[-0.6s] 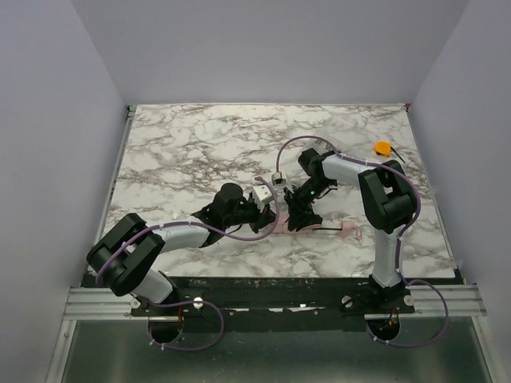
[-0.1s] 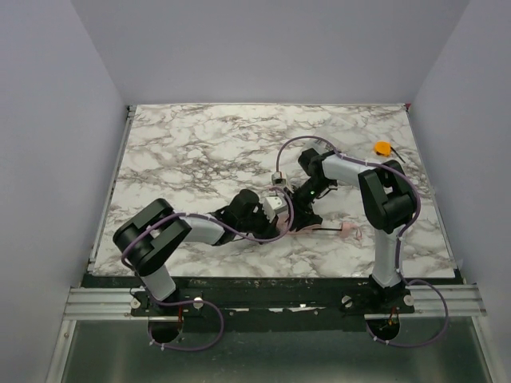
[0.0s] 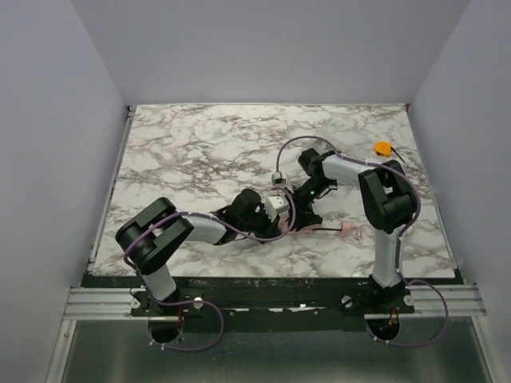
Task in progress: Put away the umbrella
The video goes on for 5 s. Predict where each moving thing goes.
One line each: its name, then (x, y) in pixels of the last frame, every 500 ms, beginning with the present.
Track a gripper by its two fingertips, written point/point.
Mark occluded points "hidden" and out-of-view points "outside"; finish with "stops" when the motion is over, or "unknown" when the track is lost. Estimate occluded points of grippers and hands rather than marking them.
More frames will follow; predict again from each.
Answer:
pink folding umbrella: (307, 225) (307, 225) (307, 225) (307, 225) (307, 225) (301, 223) (298, 221) stops
robot's left gripper: (281, 234)/(281, 234) (279, 231)/(279, 231) (285, 228)/(285, 228) (281, 222)/(282, 222) (271, 227)/(274, 232) (244, 207)/(259, 219) (232, 197)/(249, 205) (240, 214)/(246, 215) (260, 223)/(260, 223) (264, 222)/(265, 222) (227, 195)/(248, 202)
robot's right gripper: (289, 229)/(289, 224) (289, 229)/(289, 224) (291, 229)/(291, 224) (291, 229)/(290, 224) (290, 229)/(290, 224) (282, 225)/(282, 219) (281, 215)/(280, 191) (336, 198)/(340, 193) (344, 225)/(345, 224) (324, 219)/(325, 217) (321, 211)/(323, 183)

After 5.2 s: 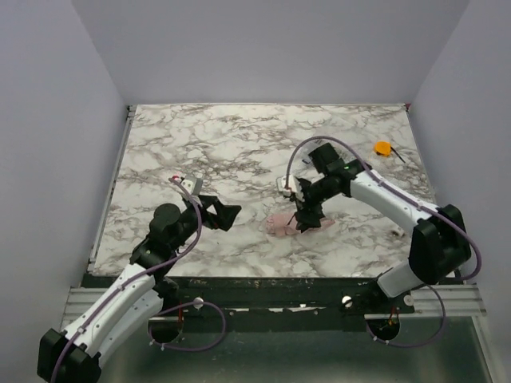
pink folding umbrella: (297, 223) (289, 218) (274, 190) (256, 170) (249, 172) stops
robot's left gripper: (218, 197)/(240, 206) (211, 209)/(233, 218) (210, 211)/(231, 219) (208, 211)/(230, 219) (209, 191)/(231, 201) (185, 182)/(207, 187) (183, 189)/(207, 198) (181, 188)/(205, 195) stops
robot's right gripper: (297, 226)/(291, 200) (298, 233)/(297, 222) (262, 188)/(267, 185) (252, 170)/(265, 175) (284, 163)/(301, 152) (333, 167)/(354, 155) (339, 167)/(360, 162) (344, 164)/(367, 159) stops

